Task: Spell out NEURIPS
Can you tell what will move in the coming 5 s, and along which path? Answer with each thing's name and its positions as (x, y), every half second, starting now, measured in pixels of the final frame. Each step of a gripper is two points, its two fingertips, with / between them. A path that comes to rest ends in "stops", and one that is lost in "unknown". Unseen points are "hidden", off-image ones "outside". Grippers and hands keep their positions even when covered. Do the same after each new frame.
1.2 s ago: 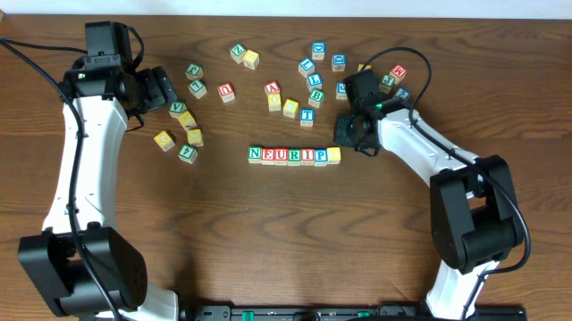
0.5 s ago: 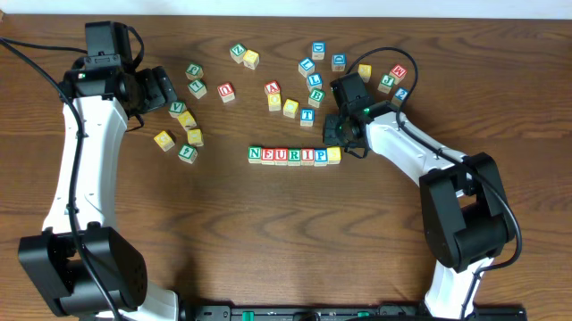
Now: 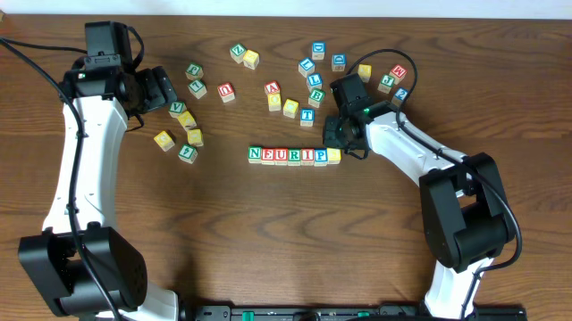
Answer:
robot's right gripper: (334, 138)/(335, 138) (333, 135)/(333, 135) (329, 139)/(329, 139) (330, 141)/(330, 141) (330, 143)/(330, 143) (329, 143)/(329, 143) (327, 138)/(328, 138) (339, 110)/(344, 110) (368, 120)/(422, 116) (388, 92)/(446, 90) (431, 115)/(489, 116)

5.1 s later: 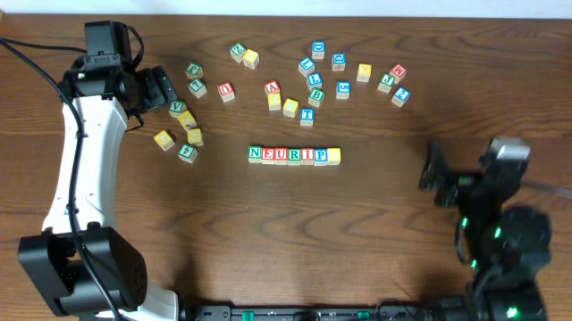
robot's left gripper: (124, 104)/(167, 89) (124, 104)/(167, 89) (124, 104)/(167, 89) (124, 104)/(167, 89) (104, 97)/(152, 79) (113, 152)/(161, 140) (122, 179)/(171, 173) (124, 185)/(174, 181) stops
robot's right gripper: (429, 142)/(485, 142) (415, 178)/(464, 177) (411, 181)/(458, 181) stops

